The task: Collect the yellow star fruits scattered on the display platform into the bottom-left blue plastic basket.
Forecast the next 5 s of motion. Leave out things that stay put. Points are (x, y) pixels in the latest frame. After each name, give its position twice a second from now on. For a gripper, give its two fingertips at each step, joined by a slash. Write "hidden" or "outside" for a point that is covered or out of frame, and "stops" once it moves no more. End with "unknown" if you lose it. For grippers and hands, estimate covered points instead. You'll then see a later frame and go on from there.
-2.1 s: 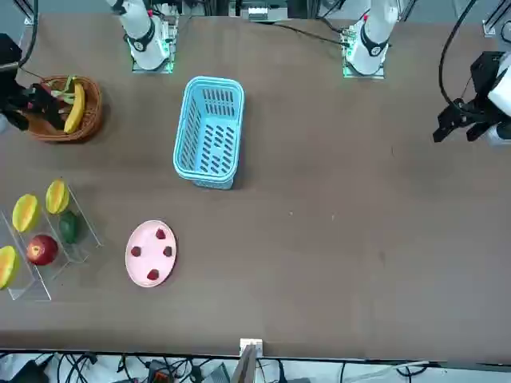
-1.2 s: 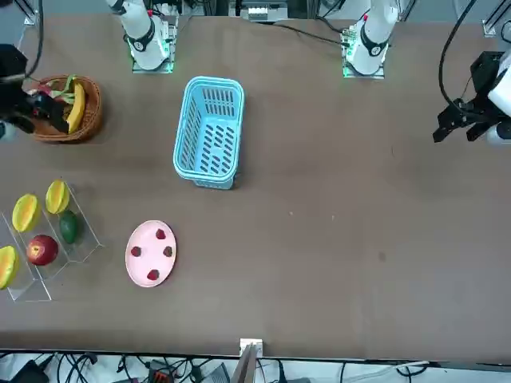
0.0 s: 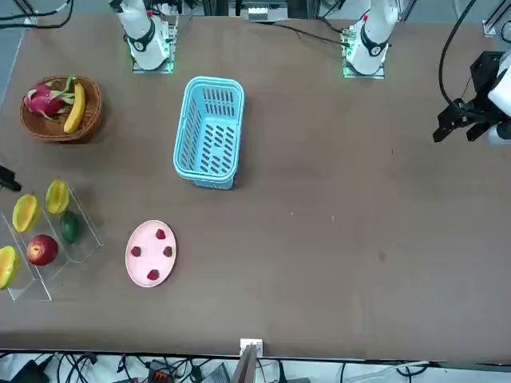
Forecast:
yellow star fruit: (6, 267) (6, 267) (6, 267) (6, 267) (6, 267) (6, 267) (6, 265) (6, 262) (18, 250) (66, 208) (114, 167)
left gripper: (20, 190)/(14, 177) (9, 221)/(3, 209) (4, 239)/(1, 233) (5, 251)/(2, 243) (9, 260)/(5, 247) (14, 263)/(9, 251) (12, 261)/(7, 251) (10, 259)/(6, 251) (20, 247)/(17, 241) (67, 206)/(64, 199) (114, 165)/(111, 157)

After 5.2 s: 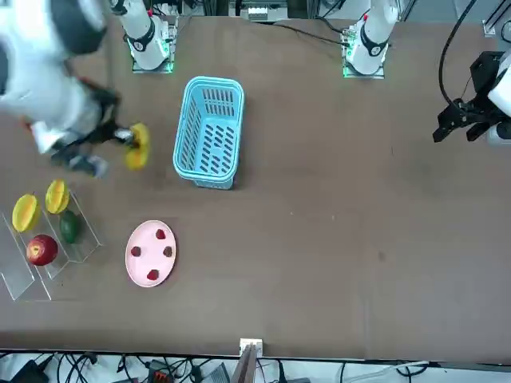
yellow star fruit: (137, 146) (178, 127) (206, 120) (217, 125) (223, 130) stops
left gripper: (138, 144)/(134, 136) (180, 124)/(180, 114) (202, 114)/(204, 102) (174, 133)/(173, 120) (115, 168)/(111, 159) (71, 186)/(67, 180) (42, 187)/(37, 182) (31, 195)/(26, 188) (26, 205)/(21, 198) (31, 207)/(27, 201) (32, 209)/(28, 203)

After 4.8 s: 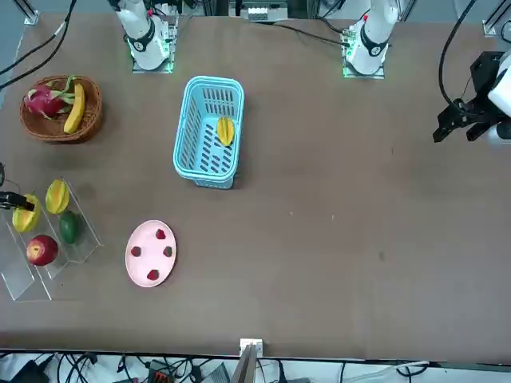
yellow star fruit: (26, 213) (26, 214) (26, 213) (32, 206) (44, 191) (82, 169) (146, 139) (197, 126) (199, 140) (201, 154) (202, 158)
left gripper: (34, 208)/(30, 202) (31, 210)/(27, 204) (29, 211)/(25, 204) (34, 203)/(30, 197) (46, 189)/(42, 184) (84, 168)/(80, 163) (151, 141)/(147, 134) (206, 124)/(205, 117) (182, 133)/(179, 124) (157, 142)/(153, 132) (99, 155)/(94, 147)

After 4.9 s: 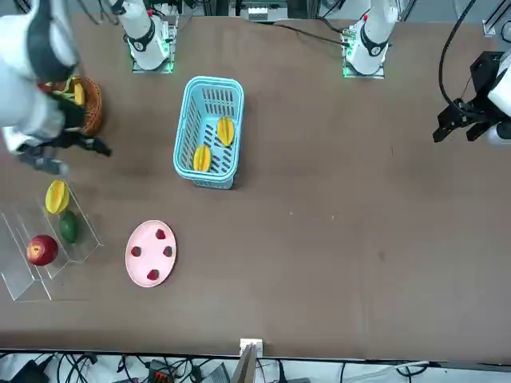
left gripper: (110, 154)/(105, 145) (64, 160)/(58, 151) (59, 176)/(54, 164) (59, 192)/(56, 180) (58, 192)/(55, 181) (58, 191)/(54, 182) (58, 190)/(54, 181) stops

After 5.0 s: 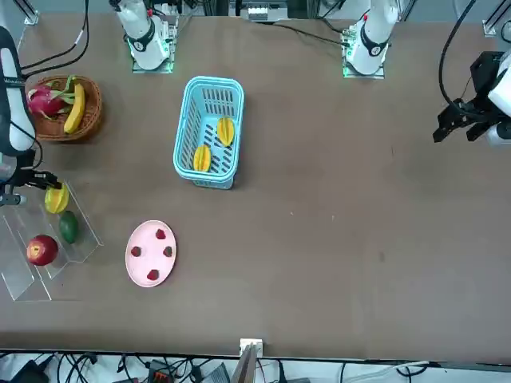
yellow star fruit: (57, 196) (55, 199) (55, 191) (54, 183) (65, 170) (111, 143) (157, 117) (192, 106) (201, 121) (210, 123) (211, 123)
left gripper: (61, 188)/(57, 180) (58, 189)/(54, 182) (57, 181)/(53, 175) (56, 173)/(52, 168) (67, 161)/(63, 156) (113, 134)/(109, 128) (159, 107)/(155, 101) (199, 95)/(198, 89) (205, 105)/(206, 97) (203, 108)/(204, 99) (162, 126)/(161, 114)

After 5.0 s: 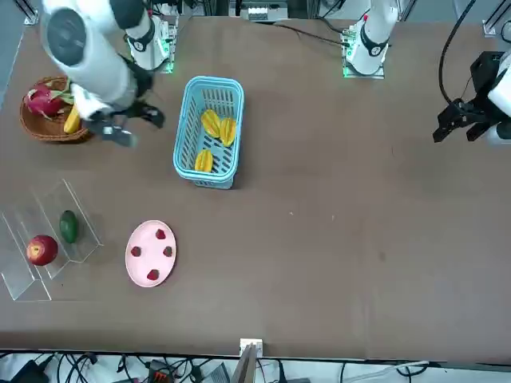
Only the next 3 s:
left gripper: (162, 126)/(161, 114) (120, 121)/(117, 107) (78, 117)/(73, 101) (93, 111)/(89, 89) (88, 112)/(84, 88) (85, 115)/(81, 92) (84, 117)/(80, 94)

